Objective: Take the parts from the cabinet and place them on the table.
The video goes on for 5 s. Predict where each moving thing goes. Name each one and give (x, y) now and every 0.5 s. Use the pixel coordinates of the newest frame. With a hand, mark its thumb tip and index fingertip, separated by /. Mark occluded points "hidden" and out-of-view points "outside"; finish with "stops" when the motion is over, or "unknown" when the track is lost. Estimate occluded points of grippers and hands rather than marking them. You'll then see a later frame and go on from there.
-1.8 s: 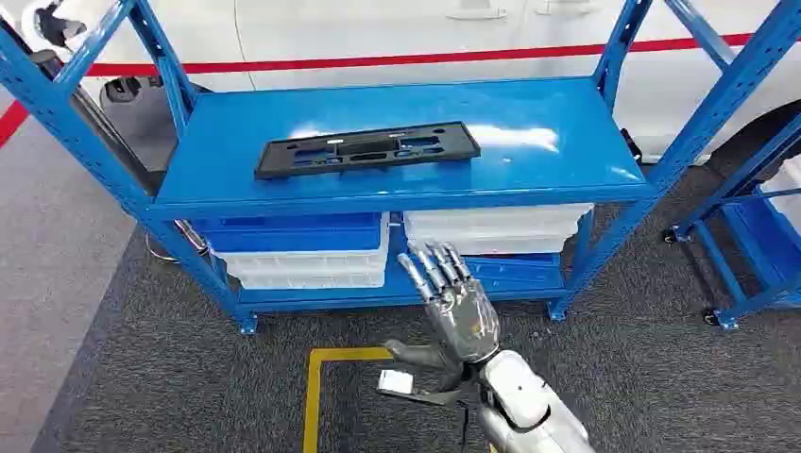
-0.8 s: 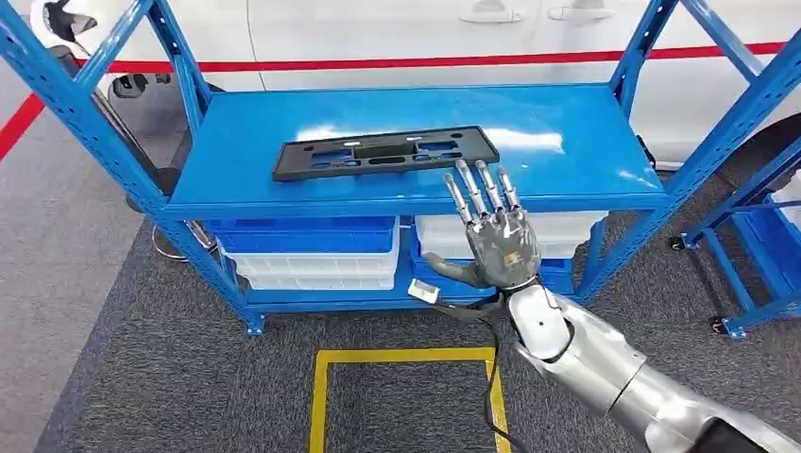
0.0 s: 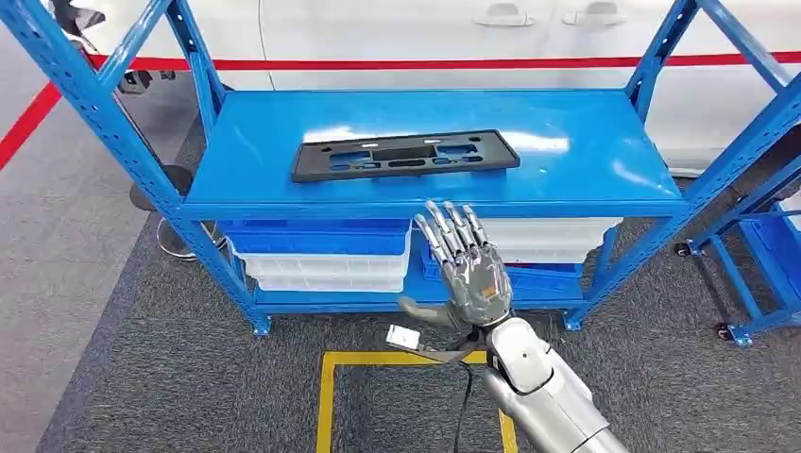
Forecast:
black license plate holder: (405, 155) (407, 156) (408, 157) (416, 159) (412, 158) (413, 164) (415, 191) (405, 230) (404, 253) (396, 256) (395, 252)
right robot hand: (400, 302)/(418, 218) (410, 298)/(425, 220) (419, 294)/(433, 222) (438, 277)/(435, 216) (447, 263)/(426, 209) (444, 267)/(414, 218) (441, 287)/(412, 241) (436, 297)/(408, 250) (414, 319)/(382, 272) (387, 331)/(351, 290) (379, 295)/(347, 244)

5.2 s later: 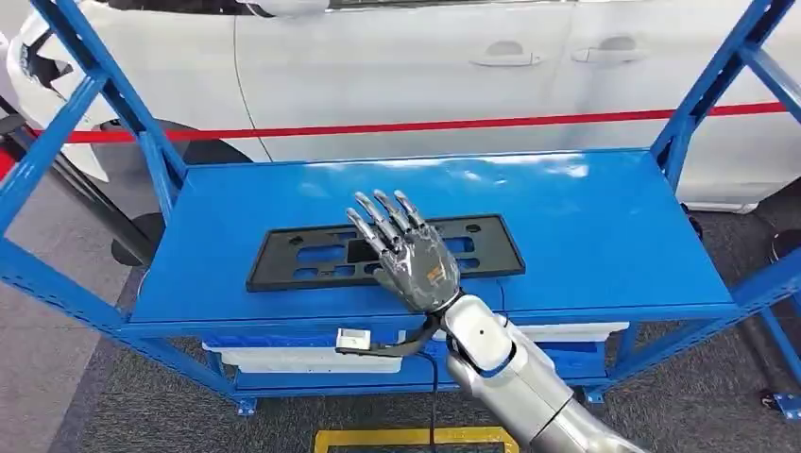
black license plate holder: (384, 252) (398, 254) (379, 255) (389, 258) (374, 257) (388, 257) (375, 251) (388, 245) (378, 243) (387, 239) (395, 239)
right robot hand: (376, 273)/(348, 210) (373, 268)/(352, 206) (382, 289)/(348, 231) (368, 299)/(330, 241) (362, 296)/(322, 237) (358, 293)/(316, 238) (380, 273)/(348, 223) (401, 258)/(378, 213) (410, 252)/(388, 209) (412, 255)/(398, 227) (413, 257)/(405, 237)

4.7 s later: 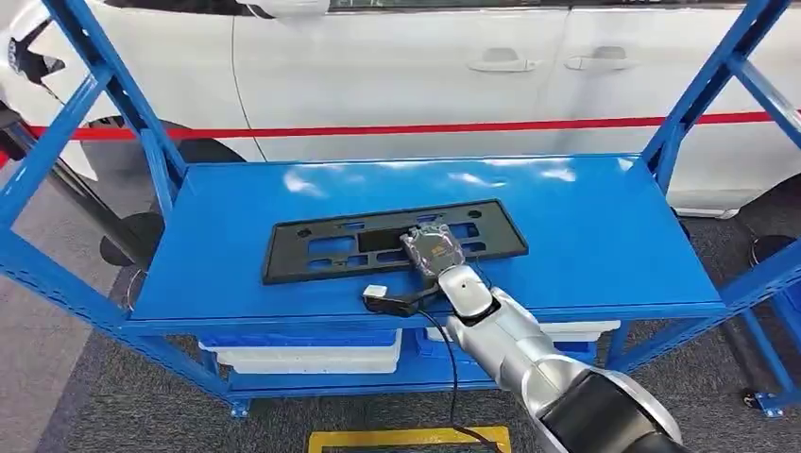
black license plate holder: (393, 240) (397, 238) (437, 150) (485, 41) (534, 10) (552, 28) (558, 47) (563, 65) (566, 70) (571, 79) (594, 147)
right robot hand: (413, 257)/(404, 237) (413, 257)/(405, 237) (444, 167)/(450, 149) (482, 56)/(505, 41) (538, 19)/(566, 16) (530, 77)/(565, 66) (517, 112)/(556, 100) (508, 140)/(551, 128) (513, 145)/(553, 133) (508, 155)/(551, 143) (522, 222)/(564, 221)

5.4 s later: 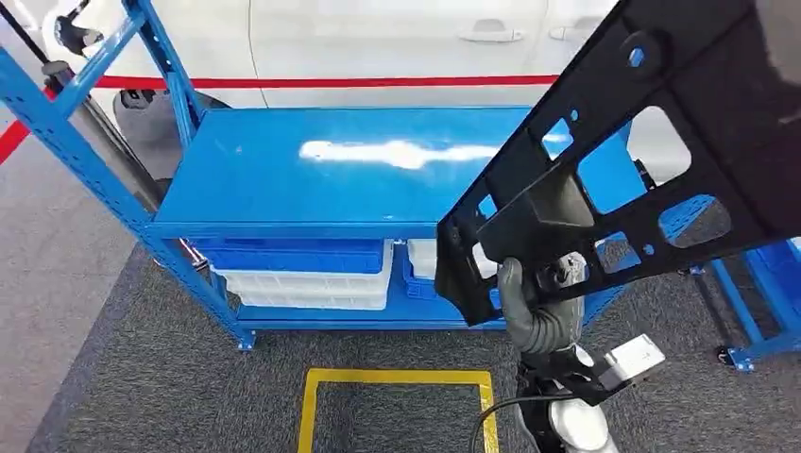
black license plate holder: (588, 183) (591, 188) (590, 195) (597, 194) (606, 189) (606, 185) (608, 181) (609, 178) (592, 171) (518, 158) (485, 164)
right robot hand: (509, 262)/(557, 264) (513, 265)/(559, 268) (510, 272)/(555, 276) (514, 272)/(560, 277) (522, 267)/(569, 273) (521, 263)/(569, 269) (523, 260)/(571, 266) (524, 257)/(571, 264) (510, 253)/(555, 258) (454, 245)/(494, 243) (439, 249)/(479, 241)

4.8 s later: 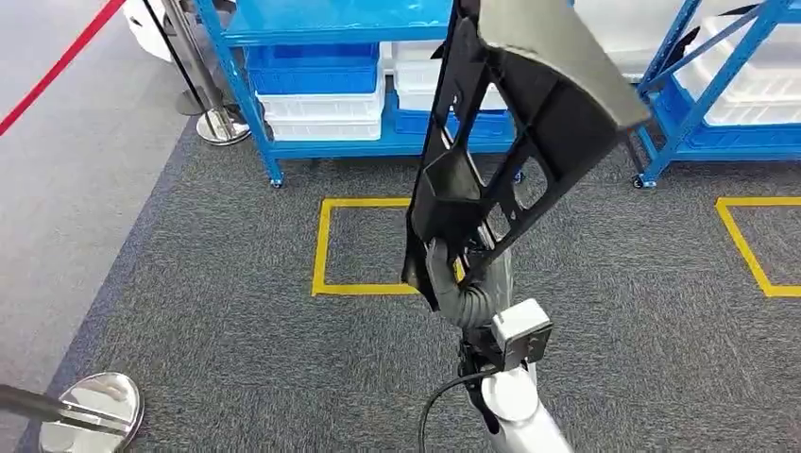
black license plate holder: (483, 160) (488, 169) (569, 177) (629, 189) (648, 204) (651, 214) (651, 223) (650, 227) (650, 226) (649, 226) (654, 235)
right robot hand: (436, 243)/(477, 238) (443, 259)/(482, 247) (506, 259)/(547, 258) (553, 263)/(595, 272) (570, 268)/(613, 283) (573, 267)/(618, 287) (569, 271)/(615, 294) (566, 272)/(612, 297) (563, 270)/(609, 294) (559, 267)/(607, 291) (568, 278)/(613, 302)

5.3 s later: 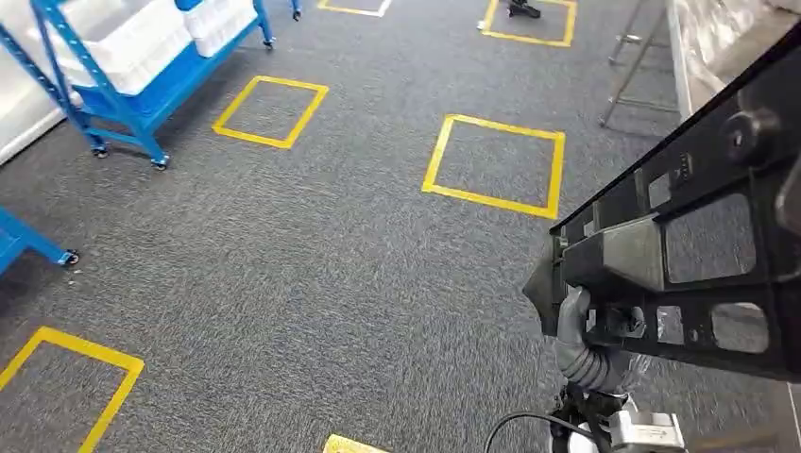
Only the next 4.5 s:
black license plate holder: (660, 244) (654, 247) (663, 244) (569, 188) (551, 163) (551, 164) (560, 173) (558, 188) stops
right robot hand: (577, 290)/(619, 313) (566, 296)/(613, 318) (574, 293)/(621, 319) (576, 278)/(596, 235) (554, 265)/(583, 215) (561, 277)/(577, 226) (569, 279)/(591, 232) (570, 295)/(587, 243) stops

